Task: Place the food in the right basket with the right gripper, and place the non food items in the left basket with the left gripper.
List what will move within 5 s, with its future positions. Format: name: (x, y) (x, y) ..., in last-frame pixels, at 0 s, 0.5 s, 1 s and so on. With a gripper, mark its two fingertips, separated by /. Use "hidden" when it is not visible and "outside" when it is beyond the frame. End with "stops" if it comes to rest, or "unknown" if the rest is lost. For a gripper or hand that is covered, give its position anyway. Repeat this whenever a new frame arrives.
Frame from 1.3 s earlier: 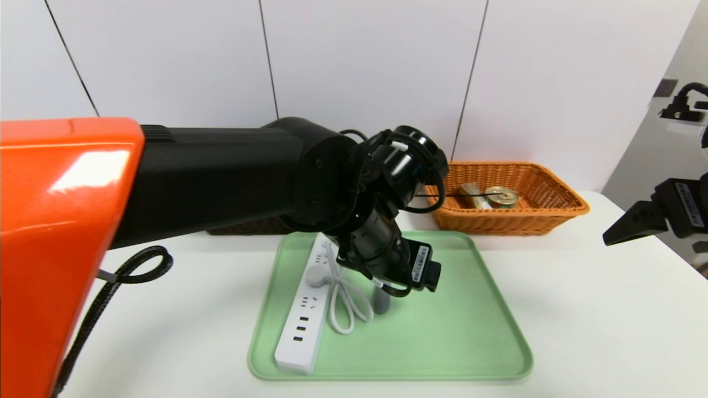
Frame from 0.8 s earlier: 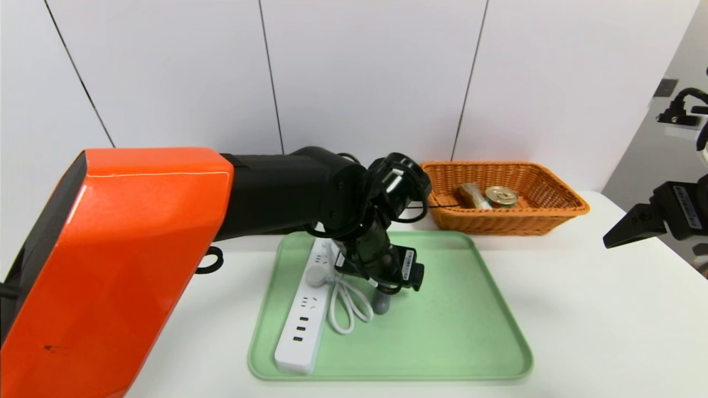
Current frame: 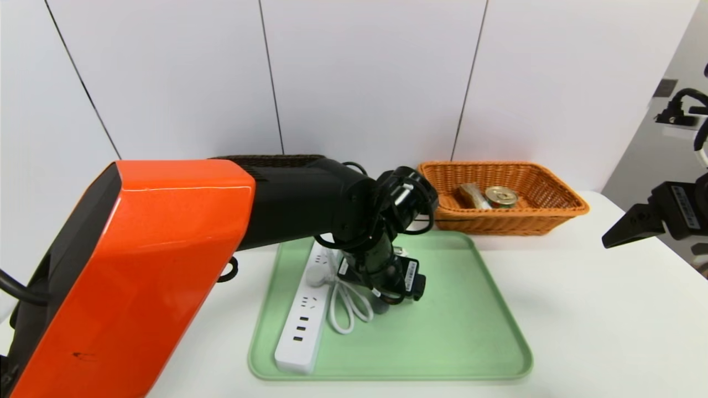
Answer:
white peeler with gray handle: (388, 281) (389, 281) (389, 281) (391, 280) (411, 252) (409, 172) (320, 141) (249, 142) (243, 164) (244, 175) (245, 180)
robot's left gripper: (362, 281)/(416, 295) (359, 281)/(413, 296) (364, 288)/(399, 299) (378, 297)/(387, 300) (403, 274)/(412, 276) (405, 193)/(416, 194) (315, 155)/(325, 156) (243, 154)/(251, 153) (237, 176)/(245, 175) (239, 186)/(247, 185) (239, 189)/(247, 188)
robot's right gripper: (618, 247)/(705, 252) (618, 247)/(705, 251) (621, 244)/outside (626, 242)/outside (629, 242)/outside (627, 241)/outside (627, 239)/outside (616, 228)/(701, 236) (608, 215)/(691, 224) stops

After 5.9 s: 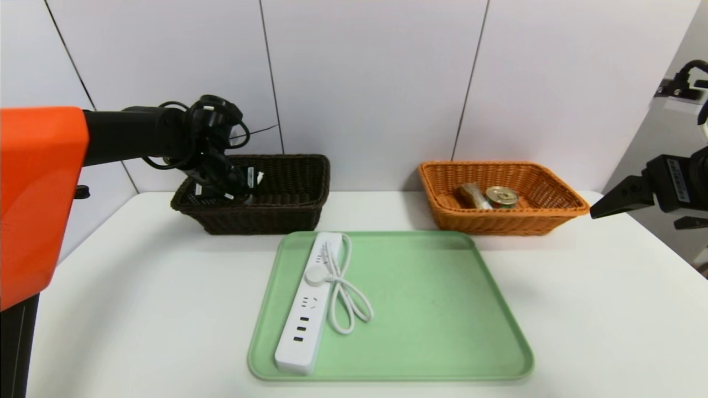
robot's left gripper: (231, 197)/(255, 193) (229, 169)/(270, 164) (273, 190)/(332, 172) (322, 267)/(396, 243) (347, 300)/(420, 276) (350, 318)/(418, 302) (340, 312)/(405, 299) (343, 311)/(405, 300) (345, 311)/(406, 303) stops
robot's right gripper: (604, 217)/(688, 225) (604, 218)/(688, 226) (603, 224)/(688, 234) (608, 228)/(693, 239) (611, 230)/(696, 242) (618, 229)/(702, 243) stops

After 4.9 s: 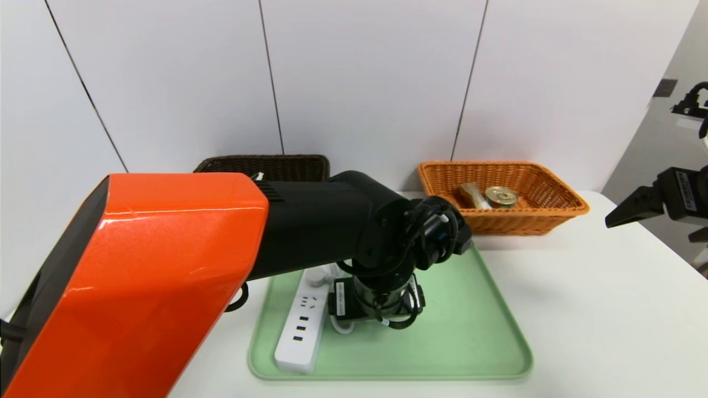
white power strip with cord: (315, 301) (316, 301) (326, 301) (325, 302) (352, 303) (371, 304) (376, 303) (380, 303) stops
robot's left gripper: (346, 313)/(405, 307) (349, 315)/(409, 311) (365, 315)/(392, 313) (377, 314)/(379, 314) (390, 318)/(393, 318) (410, 314)/(412, 314) (408, 309)/(410, 309) (402, 313)/(404, 313) (385, 309)/(427, 312) (379, 319)/(447, 326) (395, 337)/(473, 338)

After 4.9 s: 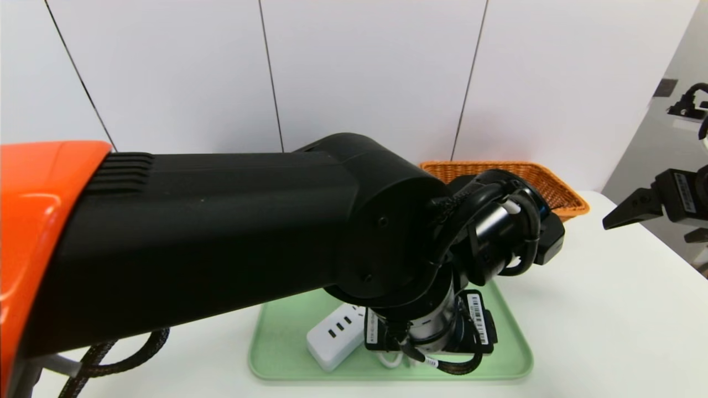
white power strip with cord: (382, 303) (382, 303) (382, 303) (382, 303) (384, 304) (386, 304) (389, 304) (392, 294) (396, 257) (385, 185) (334, 144)
robot's left gripper: (395, 336)/(472, 338) (400, 334)/(477, 334) (400, 336)/(474, 336) (399, 341)/(471, 343) (395, 339)/(466, 343) (397, 337)/(466, 343) (415, 340)/(438, 343) (422, 338)/(426, 339) (425, 283)/(428, 283) (416, 225)/(420, 224) (323, 142)/(327, 143)

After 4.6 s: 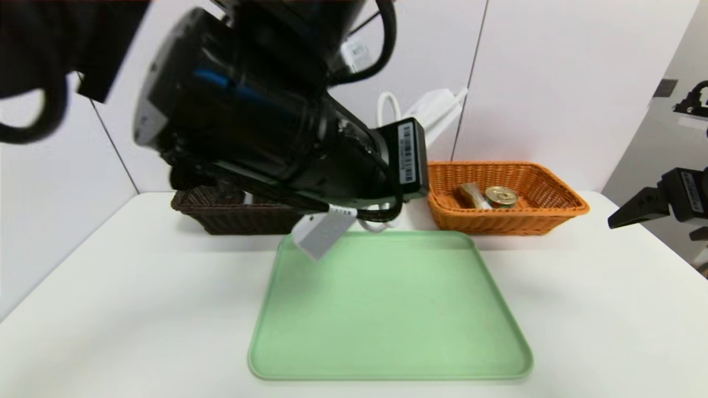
white power strip with cord: (383, 170) (321, 138) (260, 105) (248, 123) (247, 140) (252, 158) (257, 168) (261, 174) (261, 185) stops
robot's left gripper: (407, 207)/(412, 206) (306, 132)/(309, 133) (239, 132)/(243, 134) (223, 145)/(225, 147) (229, 153)/(231, 155) (239, 172)/(240, 173) (247, 179)/(248, 181) (252, 185)/(254, 187) (243, 177)/(261, 195) (209, 119)/(249, 141) (124, 137)/(198, 135)
robot's right gripper: (623, 228)/(703, 238) (623, 227)/(703, 237) (625, 225)/(705, 236) (627, 228)/(707, 240) (626, 230)/(706, 242) (622, 231)/(702, 242) (625, 231)/(705, 242) (623, 229)/(703, 239) (622, 229)/(702, 239) (621, 217)/(700, 227) (606, 127)/(676, 119)

